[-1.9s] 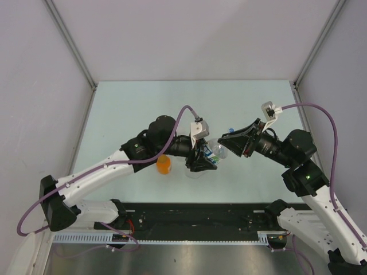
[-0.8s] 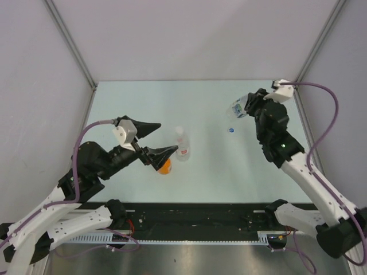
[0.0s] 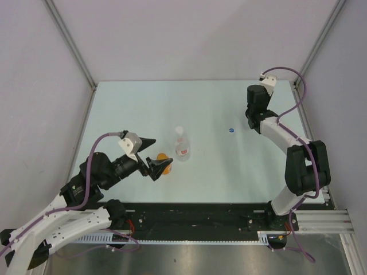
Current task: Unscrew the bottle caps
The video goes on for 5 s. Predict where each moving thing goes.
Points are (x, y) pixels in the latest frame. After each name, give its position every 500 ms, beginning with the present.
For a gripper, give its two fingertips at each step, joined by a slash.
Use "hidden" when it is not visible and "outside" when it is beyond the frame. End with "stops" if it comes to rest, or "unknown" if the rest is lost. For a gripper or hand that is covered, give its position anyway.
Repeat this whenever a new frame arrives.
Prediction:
clear bottle with red-white label: (182, 145) (182, 145) (182, 145) (182, 145) (182, 145) (182, 145) (182, 145) (181, 146) (188, 138) (202, 134) (203, 143)
robot's left gripper: (157, 140)/(173, 158) (160, 141)/(176, 159) (161, 142)/(177, 159) (162, 142)/(178, 159) (161, 140)/(177, 156) (135, 134)/(158, 137) (134, 139)/(156, 141) (134, 141)/(156, 143) (138, 141)/(159, 145) (164, 127)/(181, 140) (192, 127)/(195, 144)
robot's right gripper: (258, 99)/(264, 101) (256, 98)/(262, 100) (252, 98)/(263, 102) (250, 98)/(264, 103) (250, 97)/(266, 102) (194, 119)/(210, 115) (174, 133)/(189, 126) (172, 135)/(185, 129) (182, 128)/(189, 125) (223, 114)/(229, 113) (222, 127)/(224, 125)

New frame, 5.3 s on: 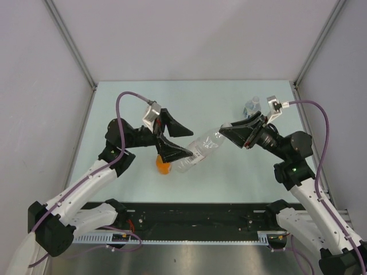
clear bottle with red-white label: (199, 150) (194, 151) (193, 152) (193, 152) (196, 145) (196, 136) (195, 134) (194, 135) (194, 136) (193, 142) (197, 157)
white bottle cap: (227, 127) (219, 129) (217, 129) (216, 128) (216, 124) (212, 118) (210, 115) (210, 116) (210, 116) (211, 120) (216, 132)
robot's left gripper: (193, 134)/(193, 152) (197, 145)/(195, 163) (199, 151)/(198, 165) (199, 153)/(198, 165) (197, 145)/(201, 158) (192, 138)/(201, 150) (189, 135)/(200, 146) (189, 136)/(200, 148) (189, 137)/(200, 148) (193, 140)/(201, 153) (206, 159)/(204, 173)
robot's right gripper: (221, 129)/(222, 125) (212, 130)/(213, 127) (211, 131)/(212, 127) (212, 133)/(214, 125) (229, 118)/(236, 111) (216, 121)/(225, 119) (211, 117)/(221, 116) (209, 114)/(217, 113) (209, 113)/(213, 113) (209, 116)/(213, 114) (213, 135)/(214, 128)

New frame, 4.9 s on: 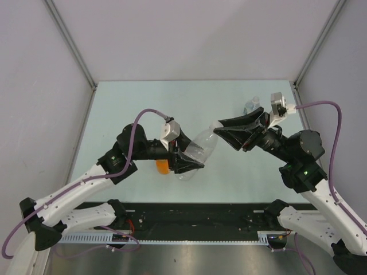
clear bottle with red-white label: (197, 152) (196, 173) (196, 179) (196, 167) (196, 152) (194, 138) (195, 130) (195, 130) (196, 131) (196, 133) (197, 139)
white bottle cap: (216, 126) (216, 152) (219, 165) (217, 150) (214, 131) (208, 115) (207, 110) (207, 113) (208, 114) hidden hidden
robot's left gripper: (203, 152)/(204, 166) (205, 174)/(197, 186) (204, 181)/(193, 191) (205, 180)/(194, 190) (208, 159)/(205, 172) (197, 136)/(202, 151) (189, 133)/(200, 143) (188, 135)/(200, 144) (189, 136)/(200, 145) stops
robot's right gripper: (213, 127)/(216, 122) (215, 154)/(213, 145) (218, 169)/(215, 159) (219, 168)/(215, 157) (216, 160)/(216, 138) (221, 130)/(232, 116) (220, 112)/(231, 108) (209, 111)/(221, 109) (206, 111)/(216, 109) (205, 112)/(212, 111) (207, 112)/(211, 111)

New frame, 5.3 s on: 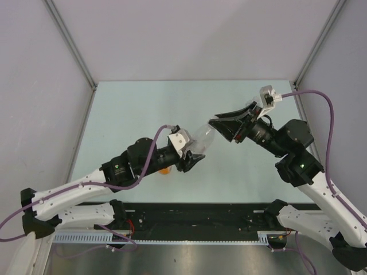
clear bottle with red-white label: (198, 143) (197, 173) (200, 183) (199, 179) (198, 166) (188, 147) (176, 136) (171, 137) (171, 138) (173, 139) (177, 139)
white bottle cap: (213, 123) (220, 154) (227, 170) (227, 168) (232, 149) hidden hidden hidden hidden hidden hidden
robot's left gripper: (198, 143)/(205, 156) (205, 174)/(199, 189) (207, 187)/(196, 198) (205, 182)/(195, 193) (202, 167)/(195, 179) (193, 146)/(195, 158) (174, 132)/(181, 143) (170, 137)/(178, 147) stops
robot's right gripper: (210, 119)/(213, 116) (217, 156)/(215, 146) (225, 175)/(220, 164) (226, 176)/(222, 166) (229, 164)/(226, 153) (235, 105)/(240, 102) (231, 130)/(237, 131) (224, 141)/(230, 142) (223, 139)/(229, 140) (222, 137)/(230, 139) (213, 133)/(225, 134)

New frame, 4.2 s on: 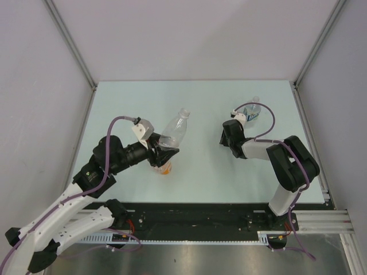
clear bottle with red-white label: (171, 139) (175, 139) (179, 139) (184, 141) (191, 146) (194, 147) (194, 146) (209, 124) (221, 112) (220, 109) (220, 107)
robot's left gripper: (171, 139)/(178, 148) (171, 140)/(179, 149) (173, 138)/(181, 147) (190, 146)/(194, 157) (195, 147)/(198, 158) (195, 148)/(198, 158) (192, 143)/(199, 161) (159, 124)/(175, 143) (151, 138)/(166, 156) (147, 141)/(163, 159) (149, 141)/(164, 159)
robot's right gripper: (223, 138)/(229, 139) (221, 140)/(231, 142) (216, 112)/(229, 114) (220, 106)/(227, 105) (210, 124)/(216, 120) (206, 128)/(211, 126) (207, 128)/(211, 126) (221, 105)/(228, 104) (228, 95)/(235, 96) (223, 93)/(230, 93) (223, 92)/(230, 93)

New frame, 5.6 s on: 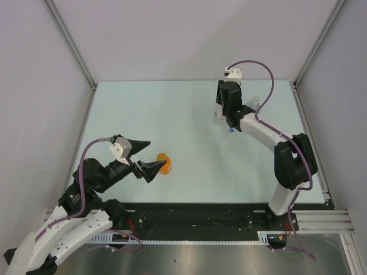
small orange bottle: (163, 164) (163, 164) (163, 164) (163, 164) (163, 164) (163, 164) (163, 164) (163, 164) (168, 158) (180, 143) (189, 133)
robot's left gripper: (151, 142)/(166, 159) (152, 142)/(167, 159) (152, 142)/(167, 160) (152, 143)/(166, 160) (152, 143)/(167, 161) (137, 139)/(157, 145) (123, 146)/(143, 141) (118, 149)/(138, 144) (118, 151)/(138, 145) (124, 147)/(144, 145) (160, 134)/(172, 148)
robot's right gripper: (222, 92)/(230, 93) (219, 94)/(232, 95) (217, 95)/(232, 95) (216, 92)/(231, 93) (211, 93)/(226, 94) (193, 126)/(208, 121) (163, 166)/(174, 156) (158, 165)/(169, 157) (156, 158)/(164, 153) (166, 150)/(174, 146) (193, 128)/(199, 127)

